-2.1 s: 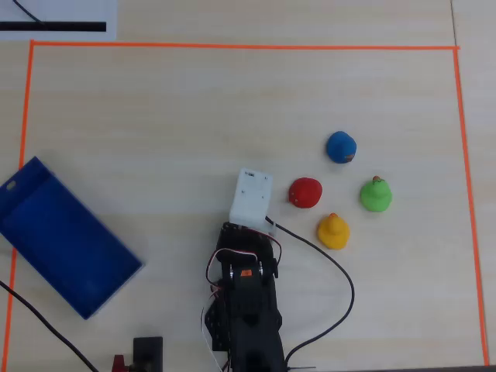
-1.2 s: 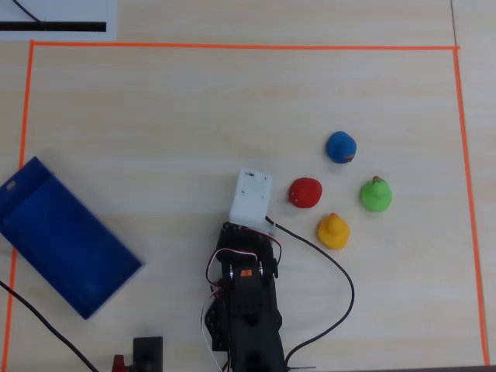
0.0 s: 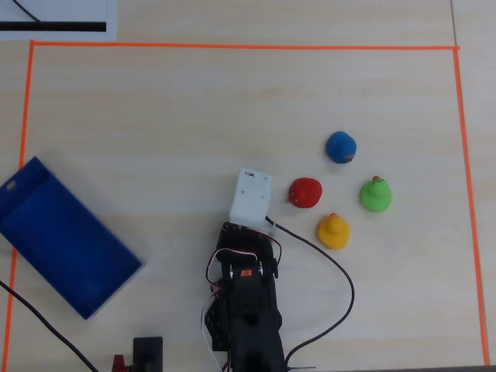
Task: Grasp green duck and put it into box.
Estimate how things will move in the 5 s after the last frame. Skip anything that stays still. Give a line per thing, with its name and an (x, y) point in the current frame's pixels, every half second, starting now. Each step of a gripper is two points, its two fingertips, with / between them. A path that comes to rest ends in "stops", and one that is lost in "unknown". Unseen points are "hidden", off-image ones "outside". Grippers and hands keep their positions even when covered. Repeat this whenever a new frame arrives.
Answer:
gripper: (240, 229)/(236, 228) (240, 229)/(236, 228) (240, 229)/(236, 228) (240, 229)/(236, 228) (240, 229)/(236, 228) (245, 226)/(234, 223) (346, 195)/(324, 166) (470, 211)/(454, 165) (441, 227)/(423, 188) (419, 223)/(400, 186) (411, 209)/(391, 172)

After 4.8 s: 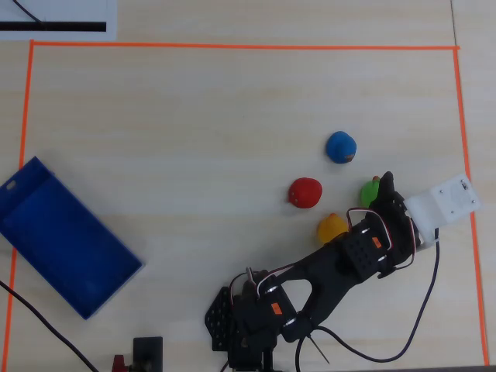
green duck: (376, 195) (376, 195) (376, 195) (376, 195) (377, 195) (378, 203) (281, 184) (188, 186) hidden hidden hidden
gripper: (414, 215)/(394, 177) (403, 207)/(383, 170) (399, 206)/(379, 171) (395, 208)/(375, 174) (387, 211)/(370, 183) (380, 207)/(377, 202) (327, 158)/(324, 151) (154, 213)/(147, 210) (76, 234)/(68, 234) (71, 242)/(44, 244) (96, 172)/(78, 171)

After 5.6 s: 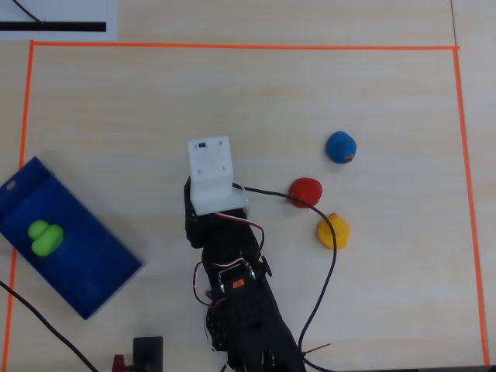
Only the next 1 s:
gripper: (199, 175)/(199, 175) (223, 204)/(223, 204) (230, 231)/(230, 231)

